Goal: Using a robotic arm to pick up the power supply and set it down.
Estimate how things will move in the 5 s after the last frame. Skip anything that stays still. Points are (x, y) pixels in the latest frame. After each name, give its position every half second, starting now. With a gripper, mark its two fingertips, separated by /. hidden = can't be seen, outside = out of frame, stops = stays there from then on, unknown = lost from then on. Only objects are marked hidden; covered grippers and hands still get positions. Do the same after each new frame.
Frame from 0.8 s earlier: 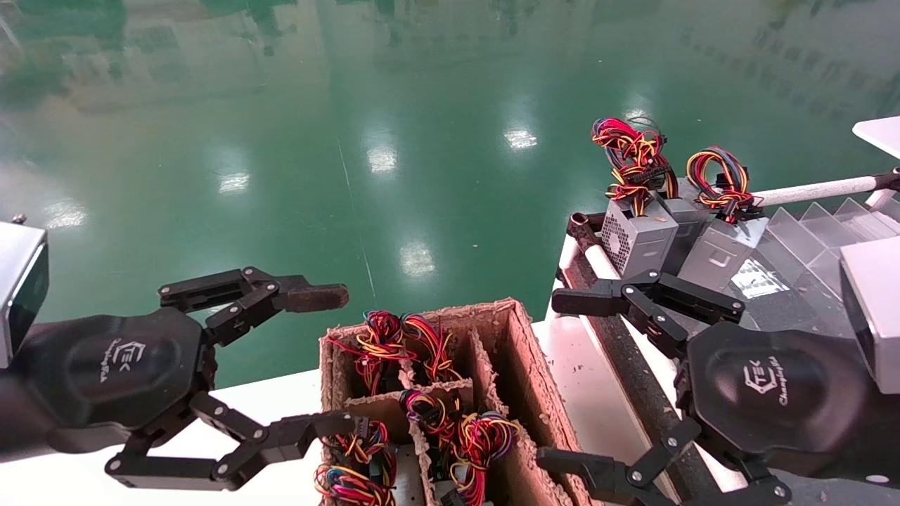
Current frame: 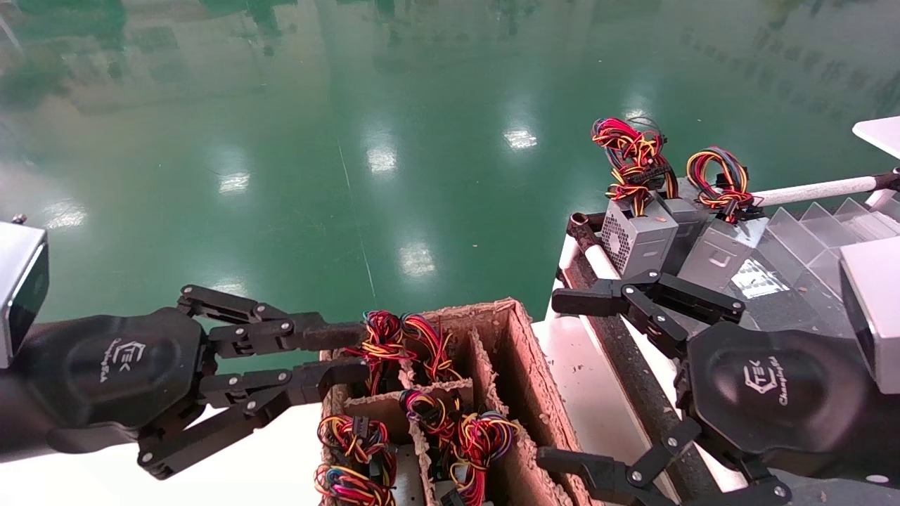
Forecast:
robot's left gripper: (368, 372)/(365, 328) (369, 354)/(368, 344) (369, 358)/(368, 340) (365, 385)/(361, 317) (352, 419)/(346, 294) (344, 434)/(338, 285) stops
robot's right gripper: (570, 461)/(573, 338) (570, 461)/(573, 338) (569, 460)/(573, 341) outside/(522, 442) outside outside outside outside outside outside (490, 395)/(493, 384)

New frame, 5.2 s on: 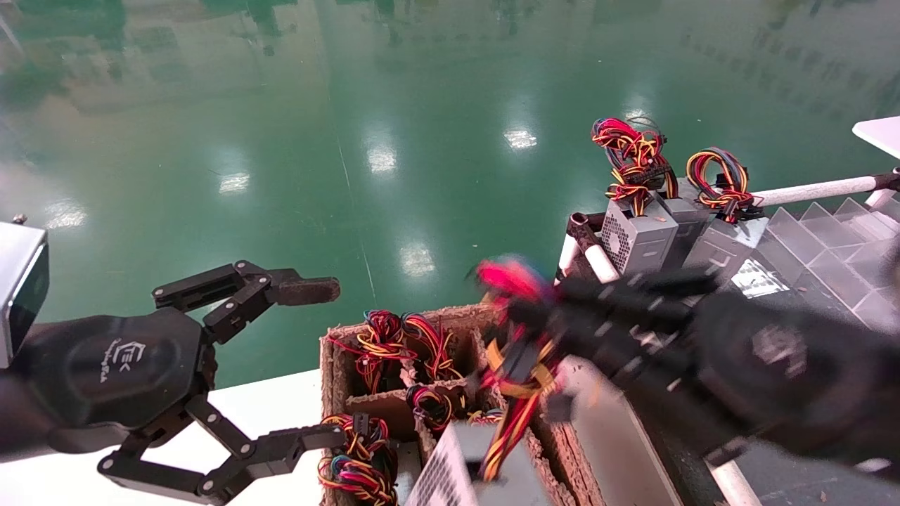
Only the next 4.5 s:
gray power supply with colored cables: (485, 436) (629, 297) (714, 293) (770, 290) (716, 283) (684, 263) (681, 257) stops
robot's right gripper: (547, 328)/(549, 317) (710, 181)/(714, 174) (850, 143)/(856, 137) (838, 183)/(843, 178) (752, 170)/(757, 166) (703, 153)/(707, 149) (707, 138)/(712, 134) (722, 133)/(729, 127) (758, 104)/(779, 88) (740, 120)/(780, 84)

